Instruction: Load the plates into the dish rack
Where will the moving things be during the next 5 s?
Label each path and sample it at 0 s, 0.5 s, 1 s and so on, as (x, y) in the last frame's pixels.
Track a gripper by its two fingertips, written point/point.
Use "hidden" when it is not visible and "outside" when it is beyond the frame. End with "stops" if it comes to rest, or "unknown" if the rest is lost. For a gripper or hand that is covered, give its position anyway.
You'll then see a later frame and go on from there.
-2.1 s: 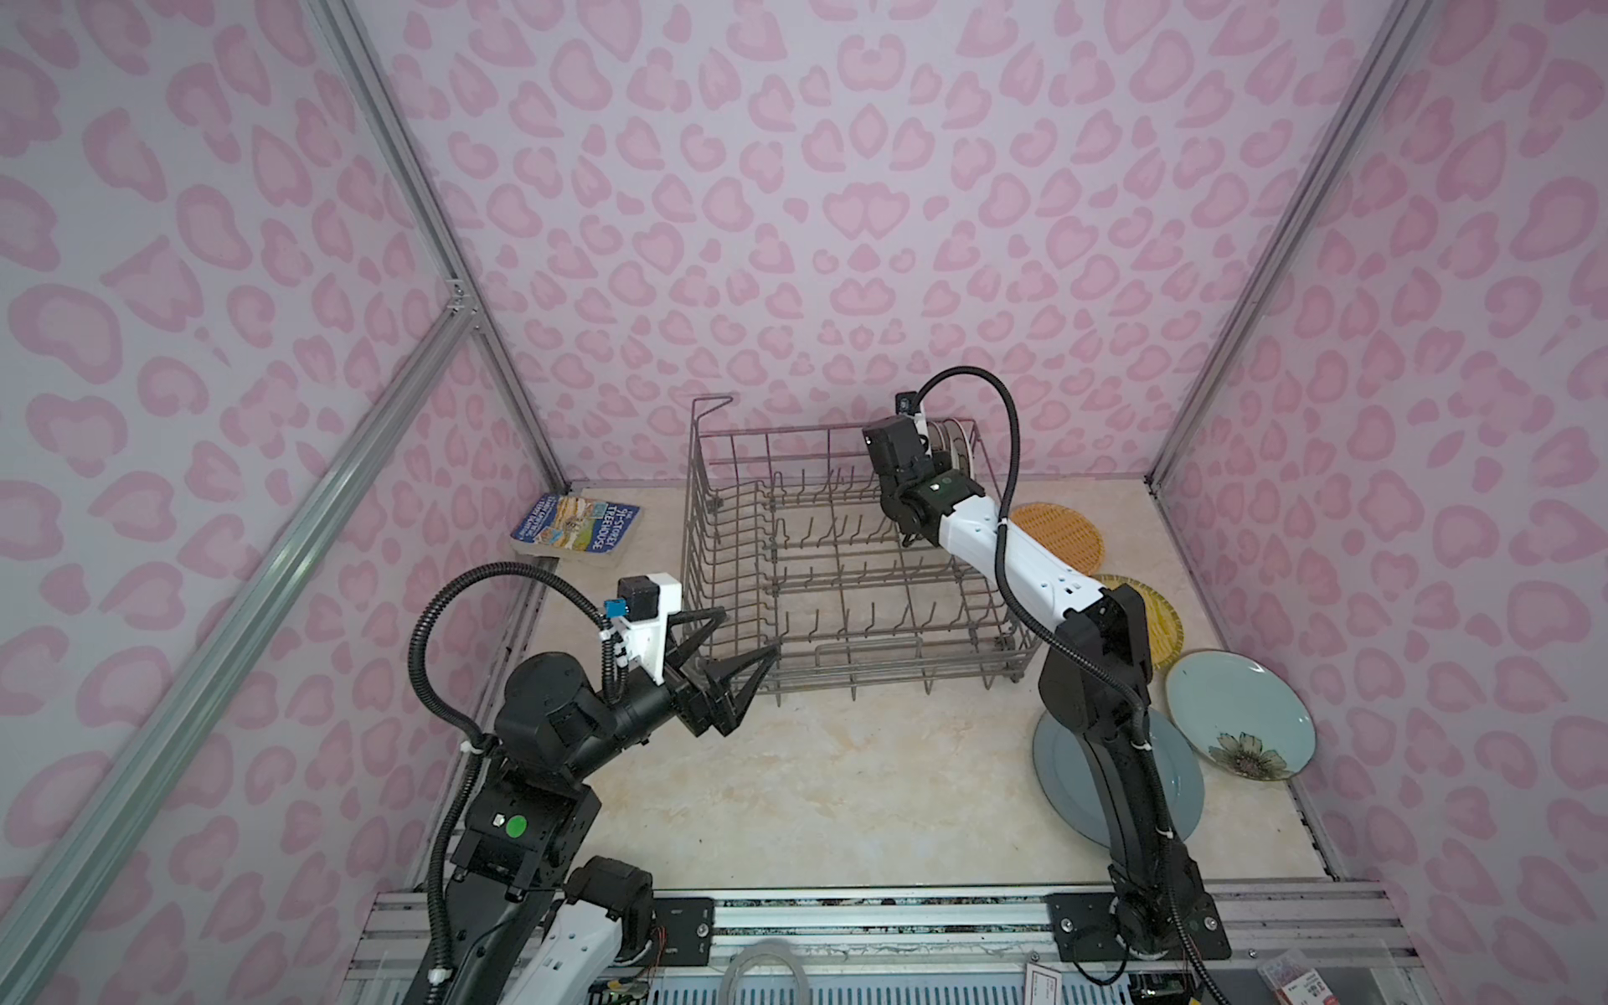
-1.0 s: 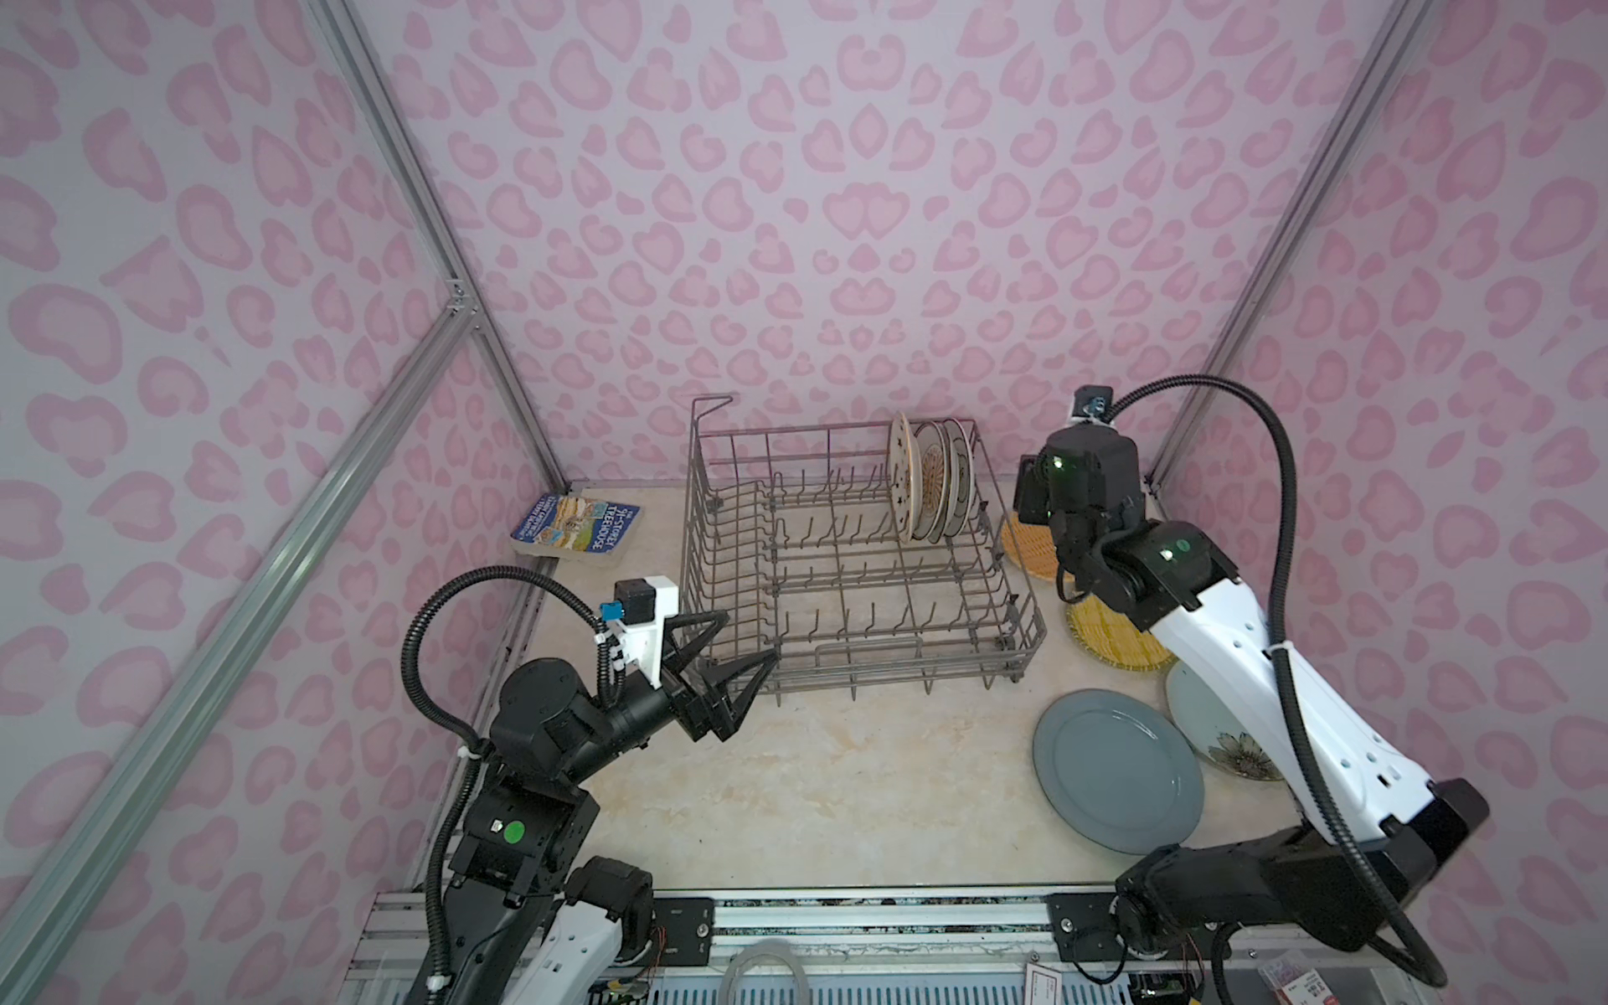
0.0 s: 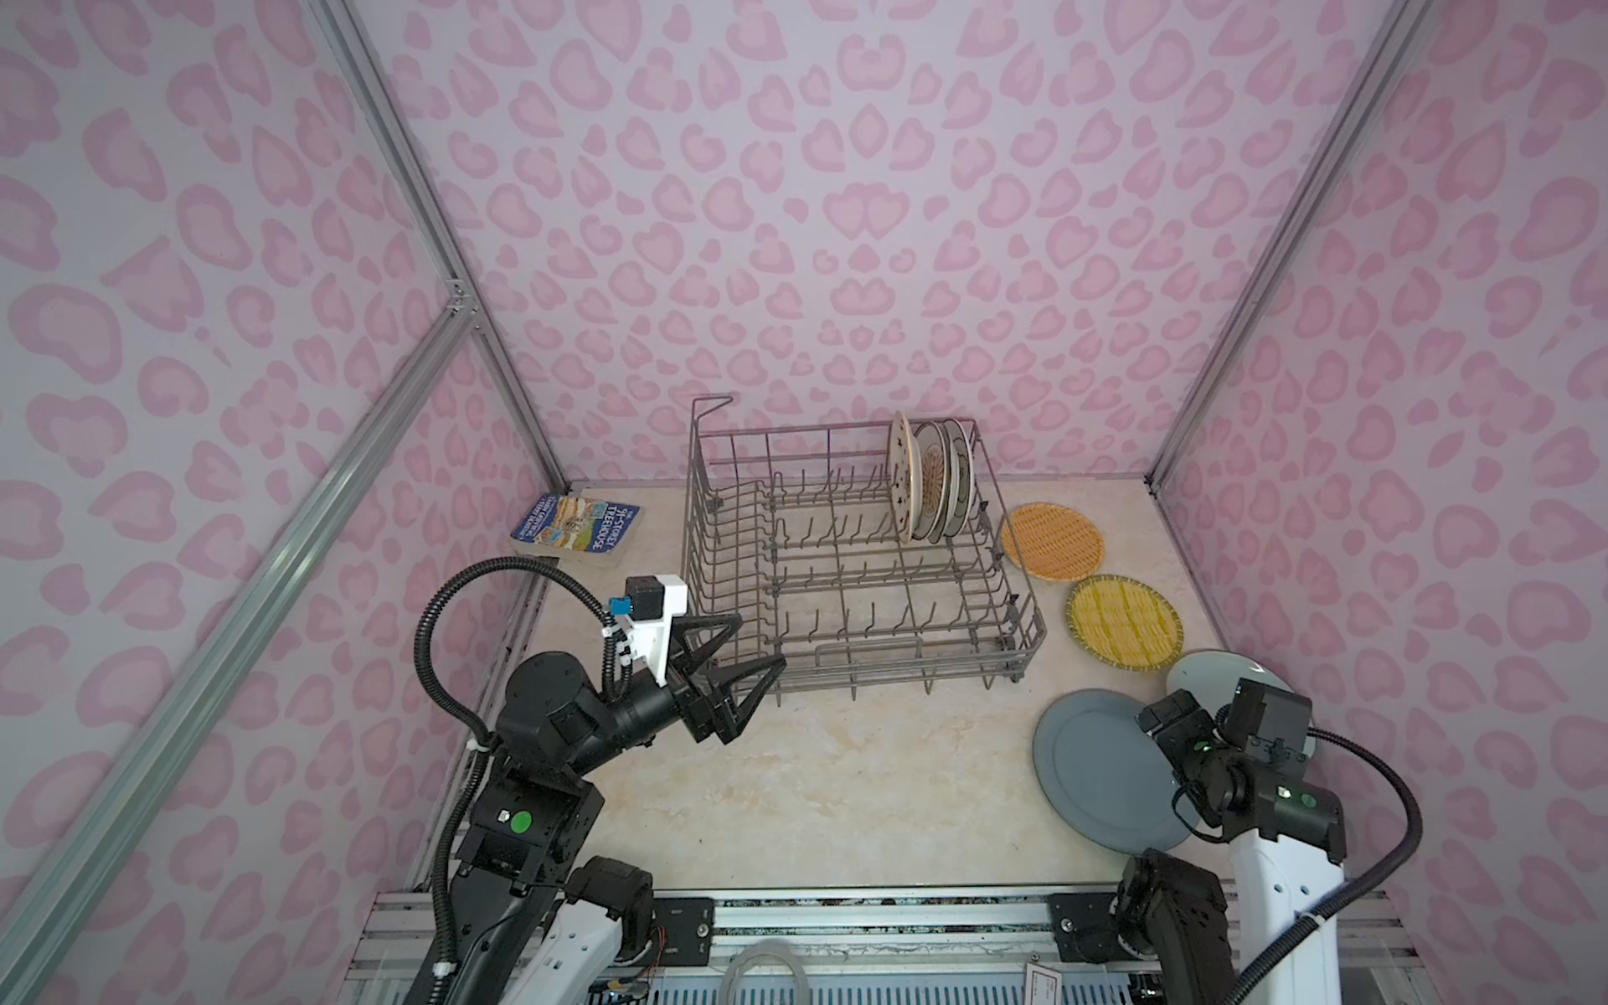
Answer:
gray-blue plate: (1118, 771) (1118, 771) (1103, 755) (1088, 737) (1084, 724) (1096, 708) (1130, 692) (1164, 677) (1139, 617) (1065, 545) (1048, 532)
robot's left gripper: (742, 619)/(783, 658) (744, 619)/(784, 661) (743, 619)/(784, 661) (742, 618)/(783, 660) (741, 618)/(783, 659) (739, 619)/(781, 661) (738, 619)/(780, 662) (737, 620)/(779, 663) (738, 618)/(781, 657) (744, 614)/(791, 646) (890, 629)/(945, 695)
robot's right gripper: (1148, 711)/(1194, 777) (1171, 757)/(1203, 832) (1146, 751)/(1169, 820) (1109, 734)/(1129, 788) (1098, 718)/(1113, 755) (1111, 729)/(1114, 737) (1133, 718)/(1135, 724) (1184, 709)/(1187, 716) (1244, 624)/(1247, 631) (1109, 546)/(1113, 550) (1074, 546)/(1078, 551)

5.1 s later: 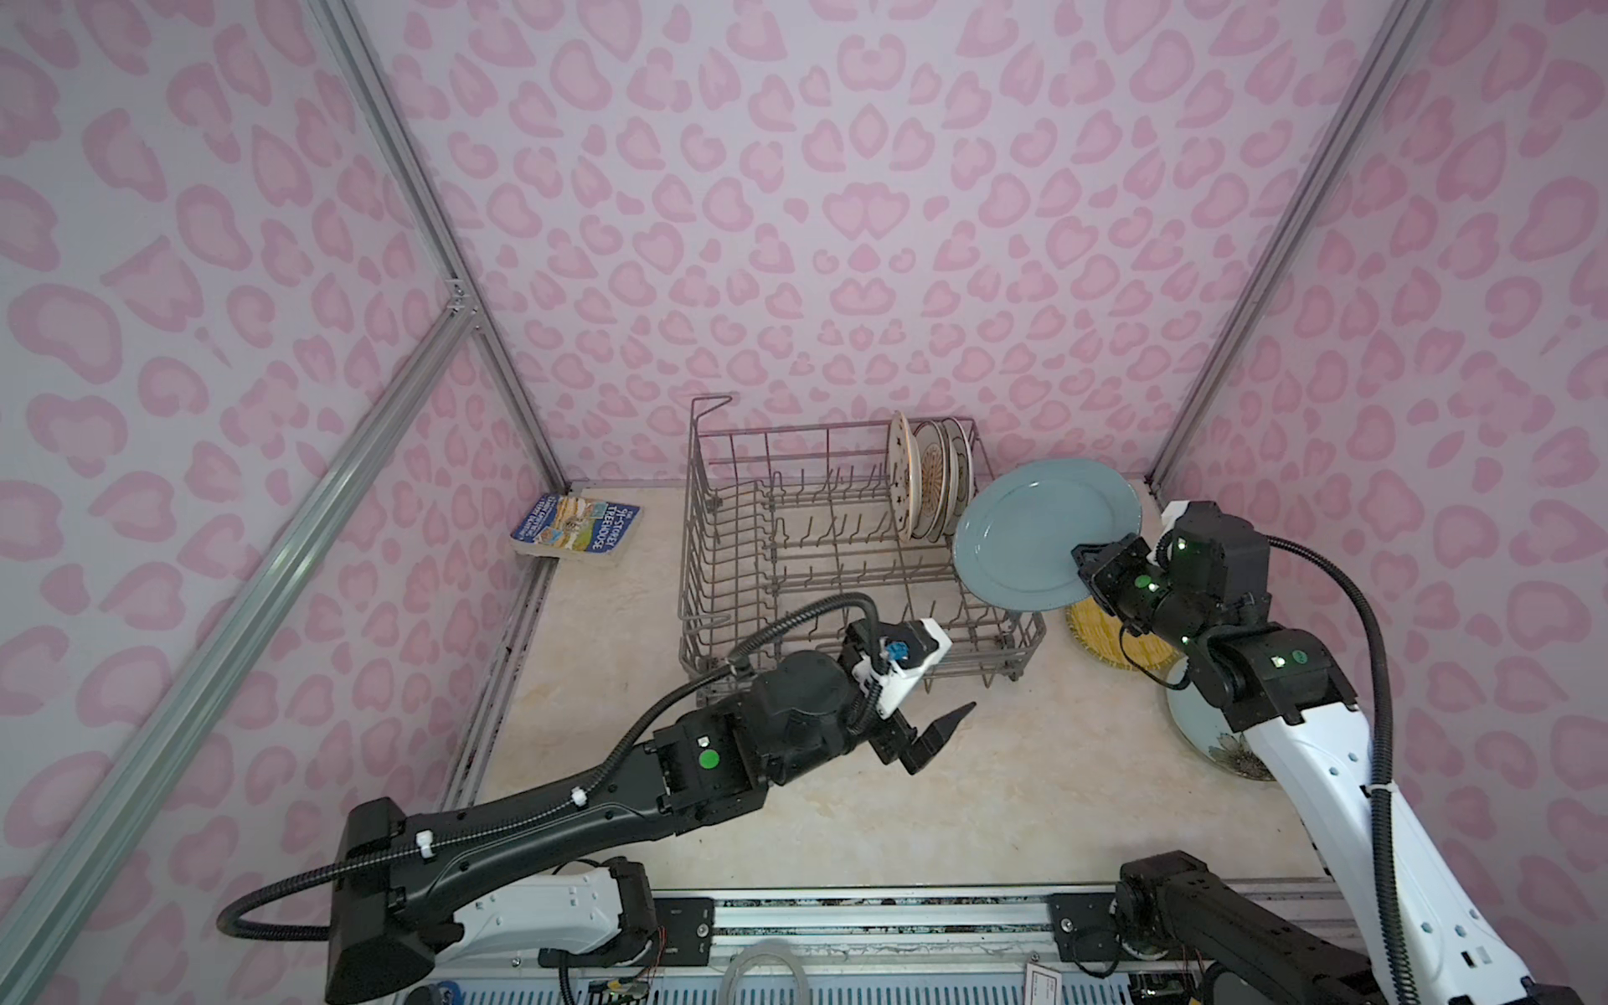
gray-blue plate: (1048, 533) (1050, 559) (1057, 577) (1053, 588) (1002, 579) (942, 553) (867, 505) (857, 469) (883, 460) (881, 469) (873, 480)
robot's left gripper: (917, 629)/(972, 702) (1000, 606)/(1030, 656) (1037, 614)/(1049, 641) (1047, 628)/(1049, 635) (1015, 639)/(1019, 646) (932, 598)/(940, 604) (868, 511)/(875, 511) (876, 468)/(882, 467) (895, 447)/(901, 446) (893, 450)/(899, 450) (885, 467)/(891, 465)
robot's right gripper: (1078, 549)/(1082, 554) (1081, 578)/(1084, 584) (1083, 586)/(1086, 592) (1092, 605)/(1095, 612) (1075, 532)/(1089, 569) (1082, 503)/(1116, 543) (1063, 587)/(1108, 606) (1040, 619)/(1085, 629) (1032, 622)/(1076, 631) (1016, 627)/(1061, 638) (1006, 630)/(1048, 642)

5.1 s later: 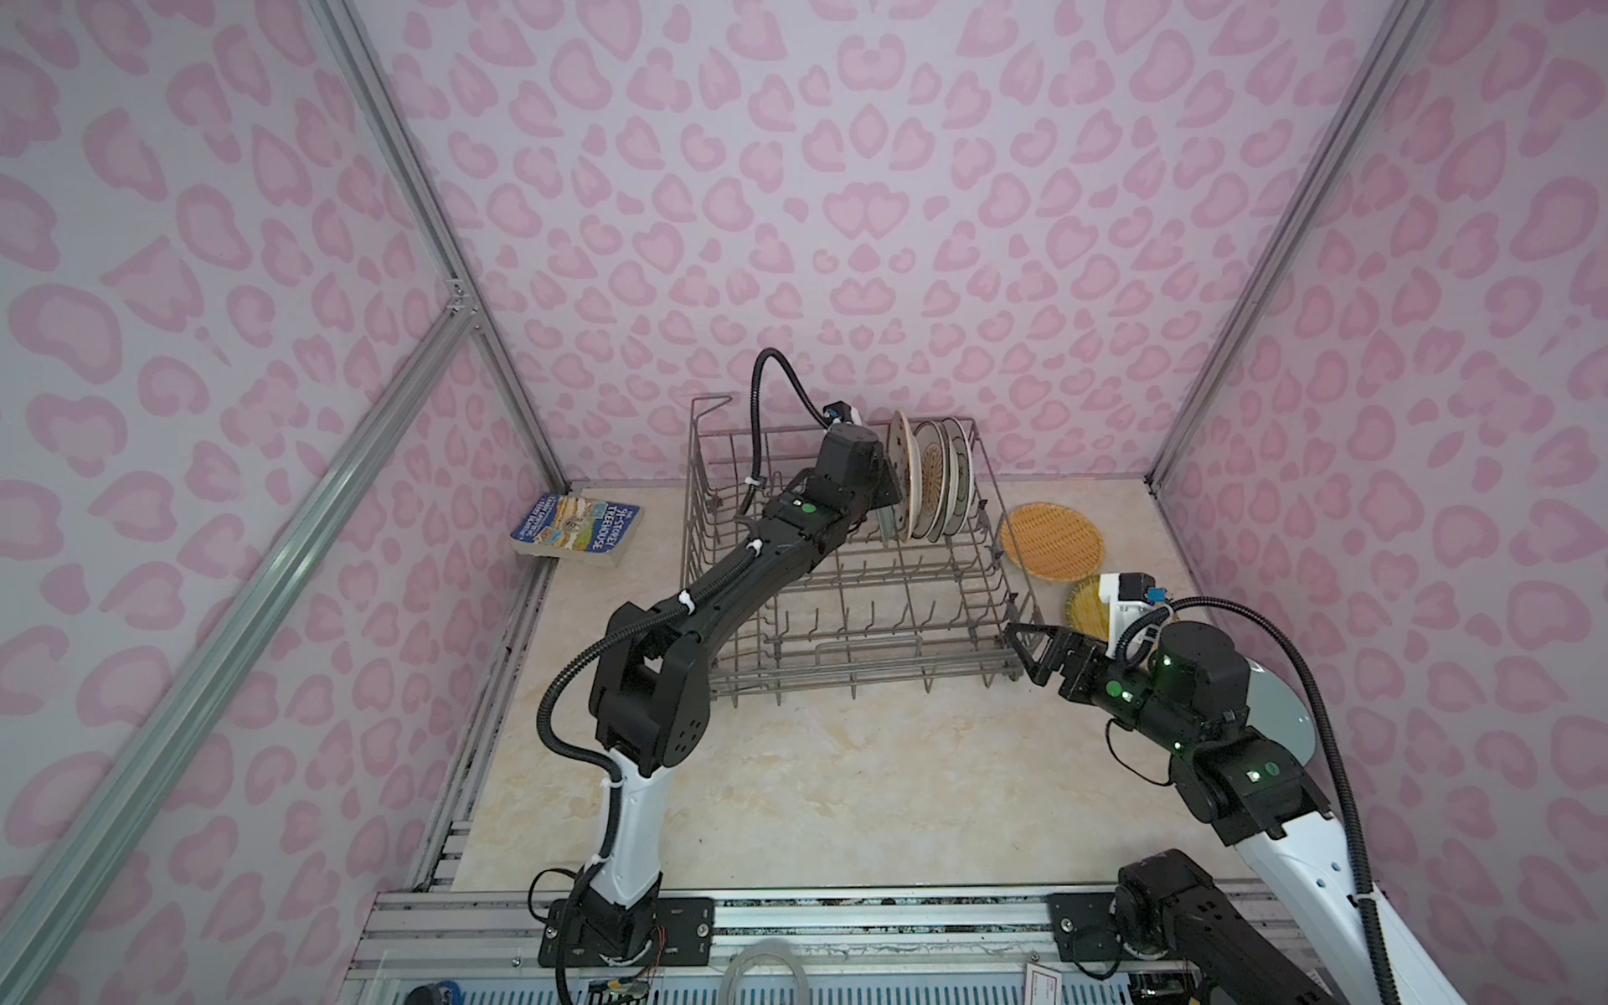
gray-blue plate: (872, 482) (869, 482) (873, 486) (860, 482) (841, 455) (856, 452) (875, 459) (881, 467) (886, 474) stops
robot's left gripper: (882, 469)/(887, 467) (880, 468)/(885, 466) (883, 477)/(888, 476) (879, 488)/(885, 487) (831, 403)/(837, 402) (859, 442)/(864, 440) (881, 438)/(886, 436) (884, 447)/(890, 445) (893, 460)/(898, 459) (900, 467)/(905, 466) (894, 458)/(913, 454)

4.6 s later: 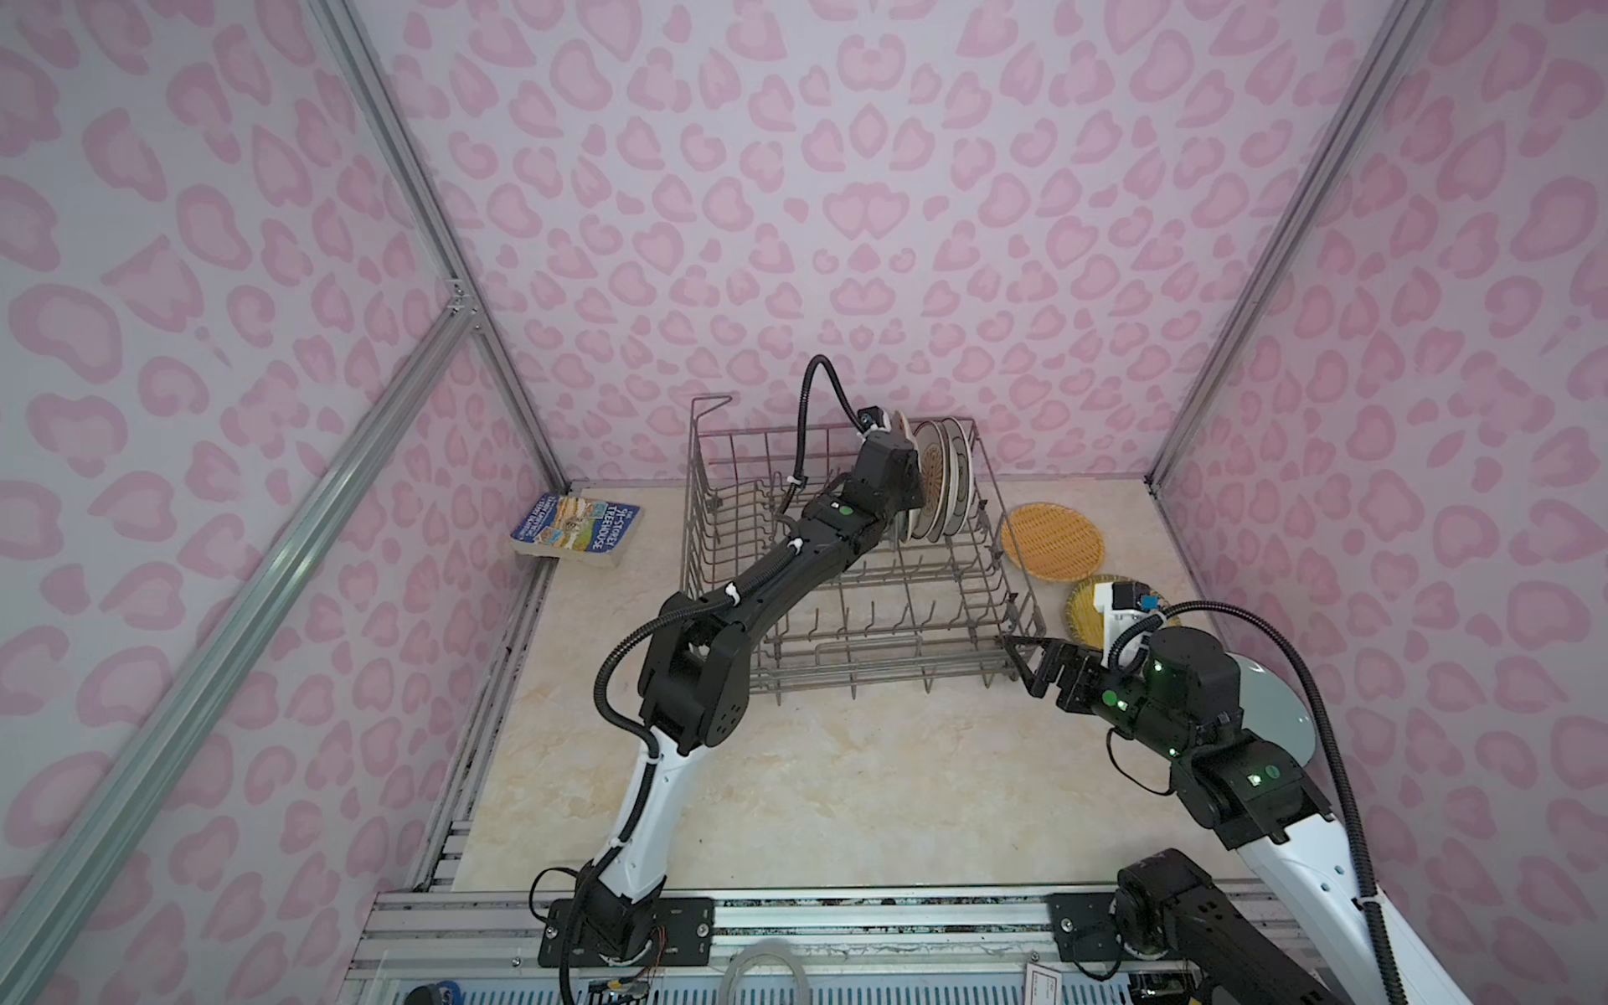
robot's left gripper: (899, 468)/(905, 467) (892, 458)/(913, 454) (872, 484)/(895, 479) (886, 425)/(913, 418) (873, 448)/(925, 429) (884, 459)/(934, 440) (897, 456)/(945, 438) (897, 456)/(945, 436) (823, 507)/(874, 491) (747, 491)/(800, 495) (762, 603)/(805, 627)
robot's right gripper: (1007, 641)/(1056, 651) (1014, 644)/(1064, 653) (1026, 639)/(1078, 651) (1032, 639)/(1083, 652) (1030, 642)/(1083, 655) (1026, 645)/(1079, 658) (1029, 642)/(1083, 655) (1031, 633)/(1085, 646) (1043, 592)/(1095, 619) (1107, 601)/(1142, 649) (1193, 669)/(1217, 737)

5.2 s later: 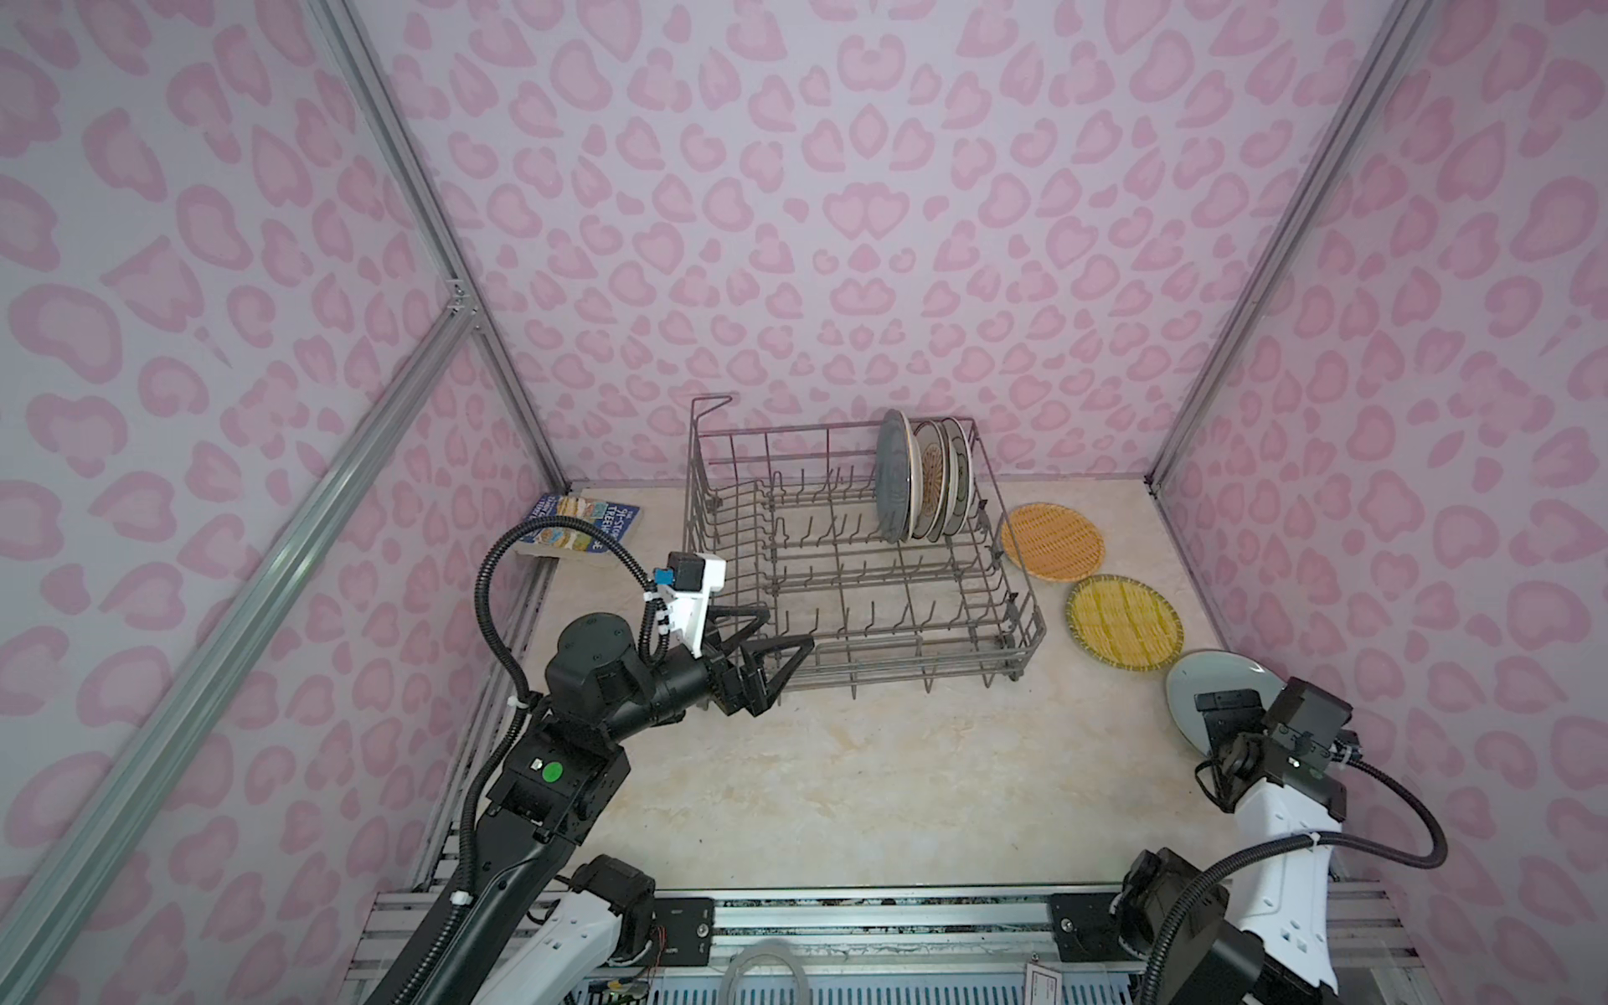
pale green flower plate: (1239, 714) (1239, 712) (1236, 707) (1233, 701) (1230, 707) (1213, 679) (1186, 621) (1098, 548) (1015, 538) (1005, 540) (995, 540)
robot's left gripper: (769, 611)/(811, 639) (779, 616)/(819, 642) (780, 617)/(821, 644) (780, 616)/(820, 646) (774, 616)/(815, 650) (769, 617)/(810, 654) (772, 615)/(815, 647) (836, 597)/(884, 632) (920, 573)/(957, 629) (971, 583)/(986, 629) (987, 580)/(994, 610)
robot's right gripper: (1212, 703)/(1228, 774) (1209, 733)/(1215, 801) (1221, 743)/(1221, 797) (1226, 761)/(1226, 772) (1245, 755)/(1245, 759) (1240, 719)/(1241, 723) (1226, 665)/(1227, 668) (1150, 584)/(1151, 587) (1074, 564)/(1075, 567) (1061, 567)/(1063, 570) (1051, 567)/(1053, 570)

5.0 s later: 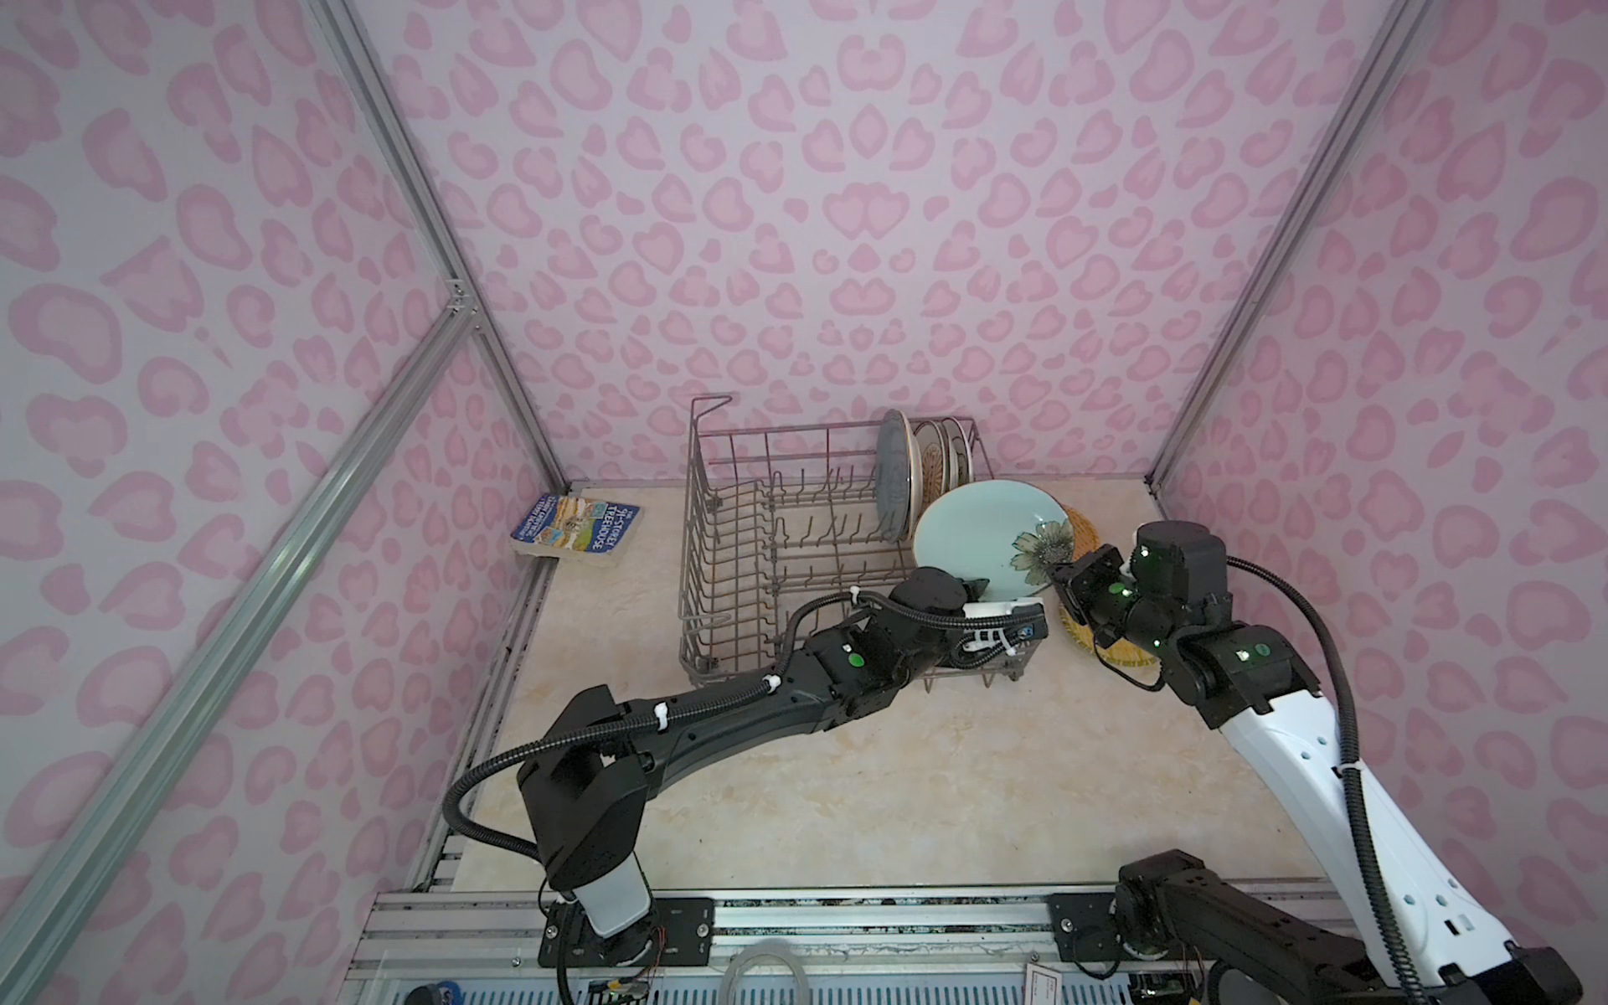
pale green flower plate: (995, 540) (1000, 548) (947, 530) (893, 512) (869, 493) (864, 472) (877, 472) stops
robot's left gripper: (987, 580)/(994, 610) (999, 588)/(999, 594) (979, 606)/(981, 614) (888, 583)/(895, 589) (863, 501)/(871, 502) (871, 444)/(878, 443) (879, 432)/(885, 431) (879, 445)/(885, 444) (878, 459)/(884, 458) (881, 453)/(898, 450) (878, 469)/(896, 466)
robot's right gripper: (1051, 567)/(1053, 570) (1054, 567)/(1056, 569) (1051, 495)/(1072, 541) (1051, 494)/(1093, 531) (1033, 567)/(1088, 580) (1025, 601)/(1083, 606) (1028, 613)/(1088, 617) (1027, 626)/(1087, 630) (1024, 633)/(1084, 638) (1030, 633)/(1089, 640) (1038, 631)/(1098, 642)

